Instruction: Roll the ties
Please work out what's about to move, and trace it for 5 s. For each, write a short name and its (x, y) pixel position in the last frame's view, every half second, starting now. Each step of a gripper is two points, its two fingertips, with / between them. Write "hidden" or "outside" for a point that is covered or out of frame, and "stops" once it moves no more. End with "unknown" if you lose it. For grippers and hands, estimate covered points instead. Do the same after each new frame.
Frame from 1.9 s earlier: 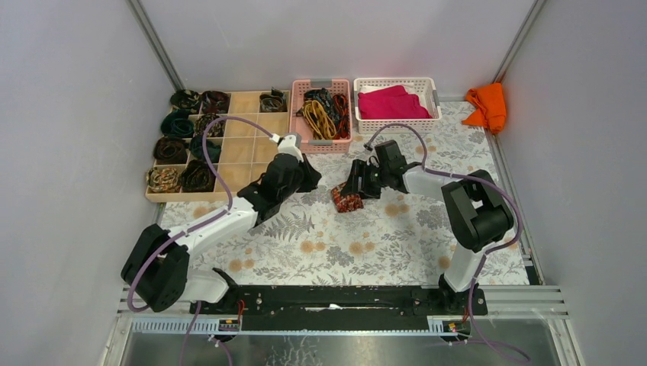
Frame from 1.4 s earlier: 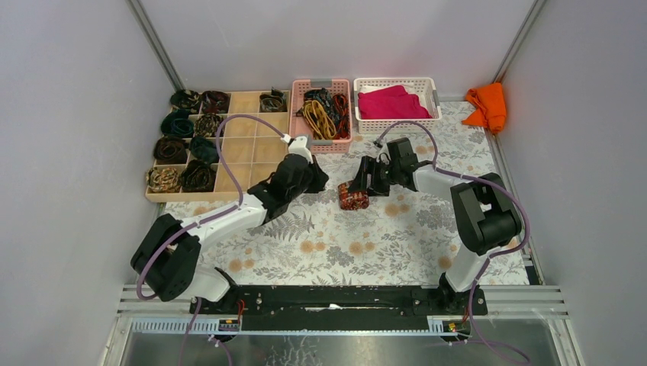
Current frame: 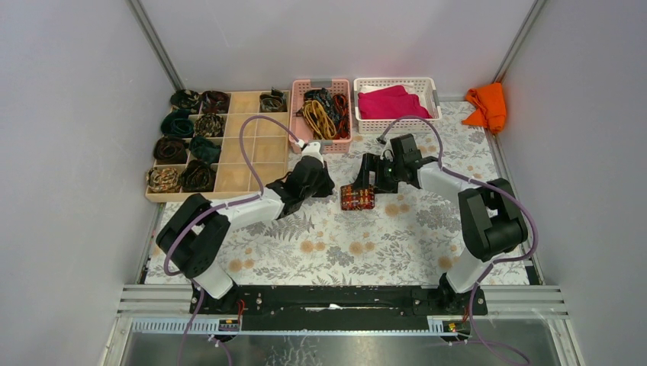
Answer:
robot's left gripper: (333, 183)/(333, 183) (334, 189)/(334, 189) (333, 190)/(333, 190) (329, 185)/(329, 185) (333, 187)/(333, 187) (335, 192)/(335, 192) (338, 196)/(338, 196) stops
robot's right gripper: (353, 188)/(372, 191) (357, 186)/(378, 188) (371, 174)/(397, 174) (379, 162)/(408, 162) (356, 190)/(380, 188) (352, 196)/(376, 194) (345, 193)/(368, 192) (342, 194)/(364, 193) (340, 193)/(360, 191) (349, 196)/(354, 196) (349, 196)/(353, 196)

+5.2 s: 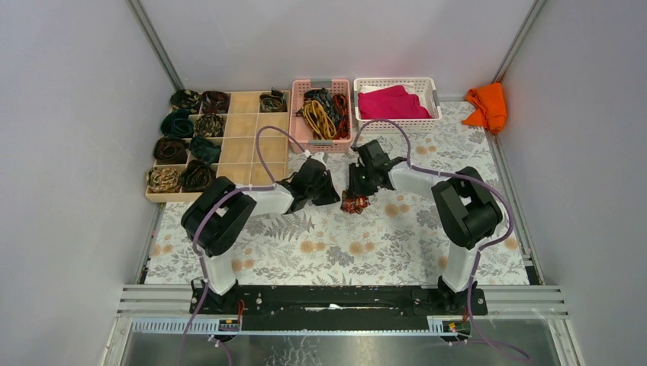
rolled red plaid tie: (355, 200) (355, 196) (318, 166) (288, 145) (275, 143) (271, 144) (271, 147) (272, 150) (271, 151) (272, 153) (272, 156)
robot's left gripper: (339, 197)/(339, 197) (321, 178)/(321, 178) (282, 158)/(282, 158) (263, 164)/(263, 164) (258, 168)/(258, 168) (260, 171)/(260, 171) stops
robot's right gripper: (349, 196)/(353, 196) (349, 190)/(353, 190) (306, 157)/(310, 156) (280, 139)/(284, 137) (266, 135)/(269, 133) (263, 133)/(267, 131) (265, 138)/(268, 136) (267, 143)/(271, 140) (266, 140)/(269, 137) (260, 148)/(274, 133) (260, 154)/(275, 139)

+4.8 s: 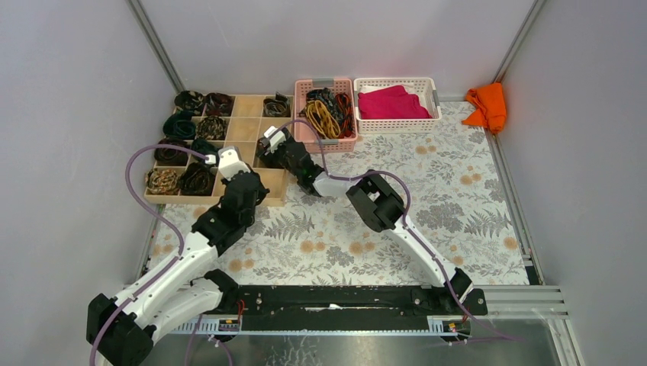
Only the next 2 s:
robot's right gripper: (260, 152)/(274, 137) (251, 150)/(268, 135) (252, 146)/(270, 130) (274, 116)/(300, 105) (287, 122)/(314, 113)

